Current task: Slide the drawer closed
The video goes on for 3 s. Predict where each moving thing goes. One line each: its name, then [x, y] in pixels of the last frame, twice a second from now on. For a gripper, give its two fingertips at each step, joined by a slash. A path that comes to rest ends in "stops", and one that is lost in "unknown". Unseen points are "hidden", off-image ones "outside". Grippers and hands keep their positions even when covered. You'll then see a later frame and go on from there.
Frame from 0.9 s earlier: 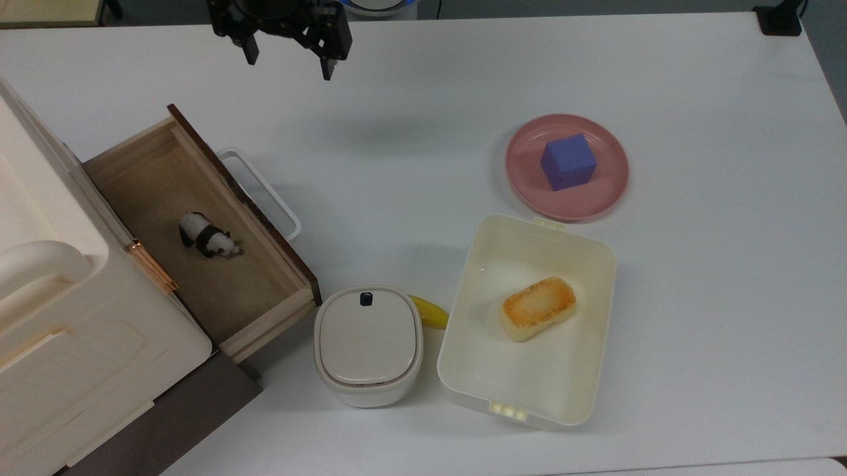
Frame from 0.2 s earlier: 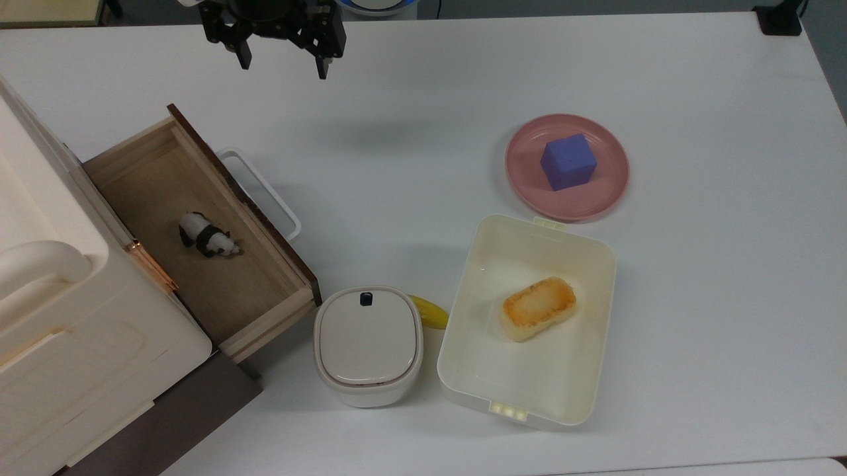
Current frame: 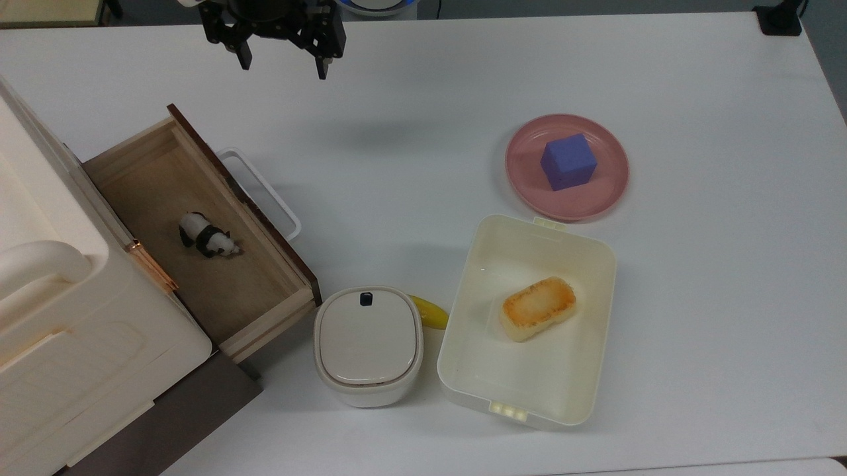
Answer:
wooden drawer with white handle: [197, 234] [197, 234] [197, 234] [183, 242] [110, 285] [102, 290] [102, 290]
black robot gripper: [245, 69]/[322, 78] [291, 98]/[316, 106] [293, 167]/[305, 177] [267, 206]/[279, 215] [189, 224]/[201, 235] [238, 187]/[270, 203] [287, 116]/[363, 123]

